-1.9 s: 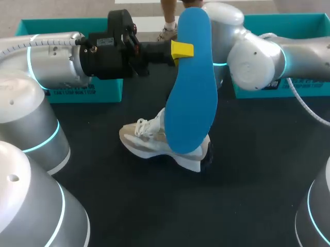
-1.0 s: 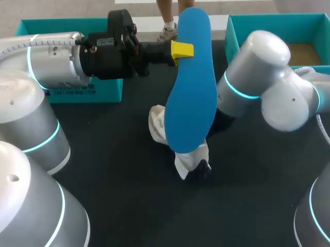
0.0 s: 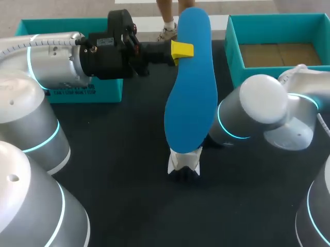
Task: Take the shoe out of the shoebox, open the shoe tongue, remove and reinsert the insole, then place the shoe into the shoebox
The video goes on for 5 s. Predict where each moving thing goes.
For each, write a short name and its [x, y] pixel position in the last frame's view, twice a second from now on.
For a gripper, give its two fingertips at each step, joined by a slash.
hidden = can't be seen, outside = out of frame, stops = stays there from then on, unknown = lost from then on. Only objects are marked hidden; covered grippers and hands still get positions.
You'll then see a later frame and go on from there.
blue and black insole: [191, 85] [191, 85] [191, 85] [191, 85] [191, 85] [191, 85] [191, 85] [191, 85] [191, 85] [183, 100] [173, 86]
robot's left gripper: [193, 54]/[192, 53] [193, 54]/[192, 53] [193, 54]/[192, 53] [193, 54]/[192, 53] [193, 54]/[192, 53] [193, 54]/[192, 53] [193, 54]/[192, 53] [193, 54]/[192, 53] [193, 56]/[193, 55] [187, 86]/[187, 86] [175, 79]/[175, 80]
robot's right gripper: [194, 149]/[196, 149] [194, 149]/[195, 149] [192, 151]/[196, 151] [185, 141]/[206, 147] [187, 134]/[209, 142] [187, 108]/[202, 121] [206, 95]/[208, 113] [210, 77]/[214, 97] stops

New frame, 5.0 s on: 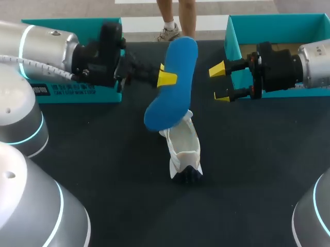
blue and black insole: [173, 86] [171, 77] [170, 88] [169, 100] [170, 103] [185, 103] [188, 98] [192, 99] [190, 103] [187, 107] [184, 110]
robot's left gripper: [175, 79]/[175, 80] [172, 75]/[172, 76] [173, 90]/[173, 92] [167, 105]/[167, 107] [168, 117]/[168, 118] [182, 116]/[182, 116] [186, 117]/[186, 118] [175, 114]/[173, 126] [162, 95]/[153, 119] [168, 92]/[148, 116] [168, 88]/[145, 111]
robot's right gripper: [209, 77]/[214, 97] [209, 77]/[214, 97] [209, 77]/[214, 97] [209, 77]/[213, 97] [194, 81]/[198, 101] [183, 83]/[187, 99] [184, 94]/[185, 96] [189, 94]/[189, 95] [187, 100]/[187, 101] [183, 103]/[183, 104] [180, 105]/[180, 106]

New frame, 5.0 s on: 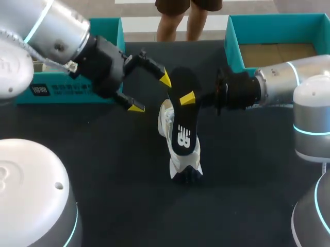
blue and black insole: [184, 110] [183, 110] [183, 110] [182, 110] [182, 110] [183, 109] [184, 109] [181, 110] [175, 111] [168, 112] [167, 112]
robot's left gripper: [168, 88]/[145, 111] [184, 76]/[153, 90] [195, 77]/[161, 84] [197, 78]/[162, 82] [199, 73]/[164, 80] [176, 80]/[145, 91] [159, 82]/[136, 98] [153, 87]/[136, 107] [153, 90]/[146, 112] [167, 89]/[166, 105] [169, 92]/[169, 101]
robot's right gripper: [180, 105]/[180, 106] [178, 107]/[178, 108] [178, 106]/[178, 107] [178, 106]/[178, 107] [178, 105]/[179, 106] [180, 105]/[180, 106] [180, 105]/[180, 106] [179, 106]/[180, 107] [174, 104]/[174, 105] [162, 105]/[162, 106] [163, 107]/[163, 108]

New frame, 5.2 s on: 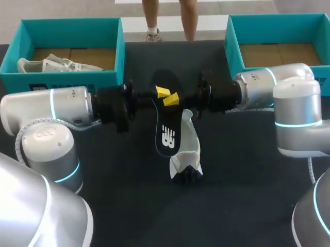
blue and black insole: [168, 112] [168, 113] [157, 126] [151, 132] [151, 132] [148, 133] [144, 136] [147, 142] [153, 147] [164, 152] [166, 153]
robot's left gripper: [169, 96]/[169, 100] [170, 99]/[170, 101] [162, 109]/[162, 111] [156, 116]/[156, 118] [156, 116]/[156, 118] [156, 116]/[156, 118] [155, 129]/[155, 131] [158, 133]/[159, 135] [164, 141]/[164, 143] [174, 145]/[174, 148] [175, 146]/[175, 148]
robot's right gripper: [164, 106]/[164, 107] [166, 106]/[166, 112] [192, 99]/[193, 121] [201, 98]/[205, 121] [191, 100]/[200, 111] [190, 109]/[201, 104] [194, 122]/[203, 102] [195, 129]/[200, 100] [209, 147]/[208, 117] [218, 146]/[214, 118] [209, 144]/[205, 118]

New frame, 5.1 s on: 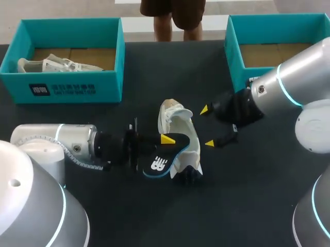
blue and black insole: [167, 153] [175, 150] [181, 152] [183, 152] [183, 149] [183, 148] [183, 146] [183, 145] [182, 143] [182, 142] [182, 139]
robot's left gripper: [174, 146]/[174, 148] [181, 143]/[181, 145] [188, 145]/[188, 148] [191, 147]/[191, 149] [188, 144]/[188, 146] [186, 141]/[186, 143] [187, 133]/[187, 145] [183, 143]/[182, 146] [181, 143]/[181, 145] [187, 137]/[186, 149] [185, 146]/[185, 148]

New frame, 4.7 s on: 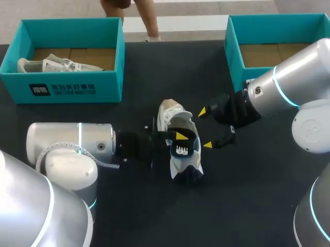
blue and black insole: [182, 142] [181, 138] [179, 134] [181, 134] [181, 134] [181, 133] [181, 133] [181, 134] [180, 134] stops
robot's left gripper: [186, 141]/[186, 148] [185, 143]/[185, 145] [183, 138]/[183, 142] [187, 132]/[186, 144] [183, 145]/[183, 147] [185, 139]/[184, 145] [183, 138]/[182, 149] [183, 148]/[183, 150] [186, 139]/[185, 150] [179, 124]/[175, 152] [175, 115]/[164, 142]

